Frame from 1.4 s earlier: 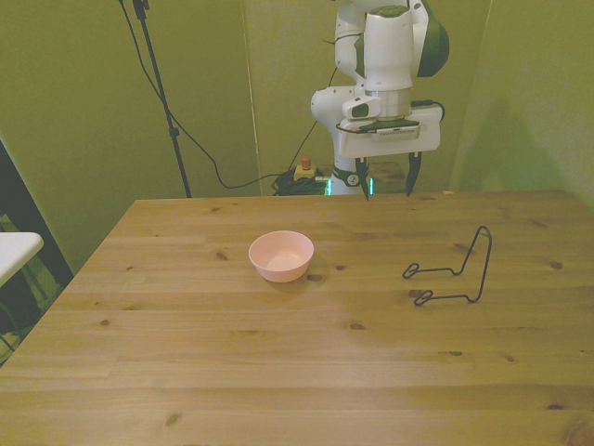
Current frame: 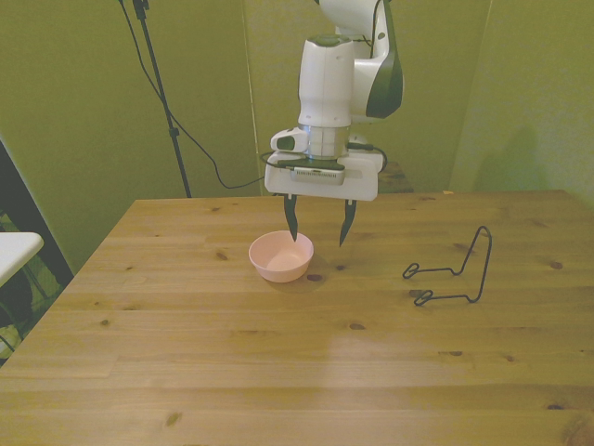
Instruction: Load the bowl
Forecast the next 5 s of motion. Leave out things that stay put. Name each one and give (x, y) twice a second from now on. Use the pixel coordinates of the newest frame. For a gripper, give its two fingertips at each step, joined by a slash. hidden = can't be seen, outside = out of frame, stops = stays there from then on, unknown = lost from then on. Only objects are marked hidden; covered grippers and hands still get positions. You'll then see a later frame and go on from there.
pink bowl: (281, 256) (281, 256) (281, 256) (280, 256) (292, 256) (320, 253) (369, 245) (419, 237) (446, 239) (454, 248) (456, 256)
robot gripper: (295, 242)/(340, 246) (289, 259)/(333, 267) (290, 265)/(320, 270) (298, 266)/(311, 271) (315, 259)/(324, 264) (345, 249)/(351, 253) (393, 234)/(399, 236) (441, 218)/(447, 219) (466, 216)/(472, 216) (472, 225)/(479, 224) (474, 233)/(481, 232)

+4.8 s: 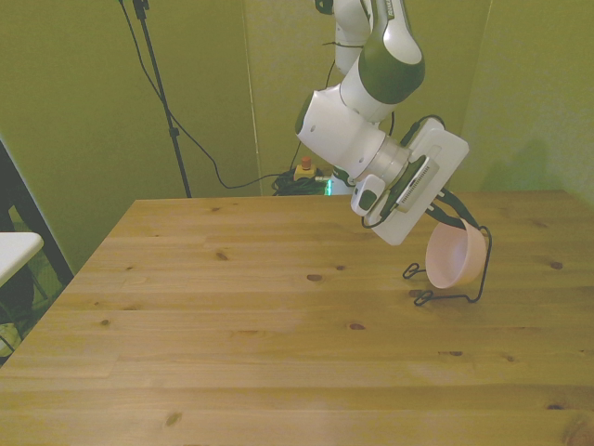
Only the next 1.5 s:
robot gripper: (473, 230)/(481, 230) (473, 236)/(480, 235) (470, 240)/(478, 236) (470, 243)/(477, 234)

